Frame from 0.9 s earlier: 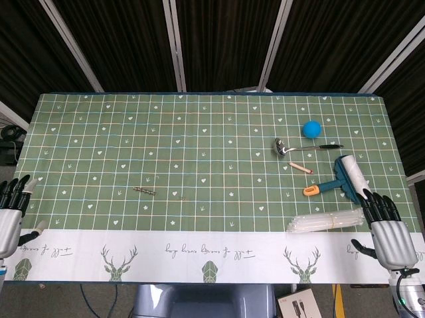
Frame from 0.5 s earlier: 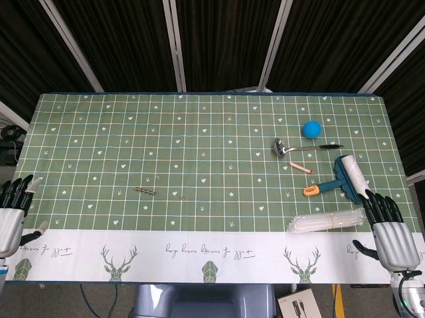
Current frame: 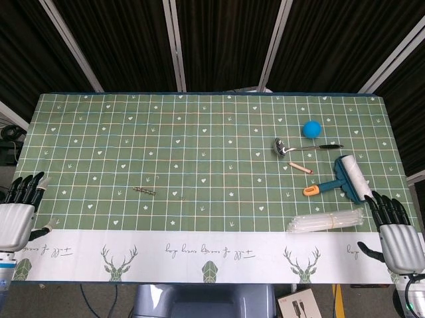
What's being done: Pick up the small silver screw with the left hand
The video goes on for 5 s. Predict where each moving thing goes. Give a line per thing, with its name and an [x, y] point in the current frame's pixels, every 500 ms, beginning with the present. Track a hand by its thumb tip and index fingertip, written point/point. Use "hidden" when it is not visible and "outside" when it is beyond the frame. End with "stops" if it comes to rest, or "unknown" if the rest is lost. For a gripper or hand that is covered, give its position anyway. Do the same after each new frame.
small silver screw: [144, 191] [144, 191] [144, 191] [144, 191] [144, 191] [144, 191] [146, 187] hidden [161, 169] hidden hidden
left hand: [54, 221]/[50, 178] [78, 193]/[77, 173] [109, 191]/[115, 169] [123, 193]/[130, 174] [130, 192]/[135, 179] [136, 191]/[139, 184] [137, 187]/[141, 180] [148, 172]/[153, 165] [161, 174]/[167, 168] [171, 187]/[178, 182] [175, 194]/[181, 189]
right hand: [359, 243]/[365, 196] [358, 244]/[366, 196] [357, 242]/[366, 194] [357, 241]/[368, 193] [357, 240]/[368, 192] [357, 239]/[370, 192] [358, 239]/[371, 191] [357, 238]/[371, 191] [358, 238]/[372, 191] [359, 239]/[374, 192] [362, 240]/[377, 192]

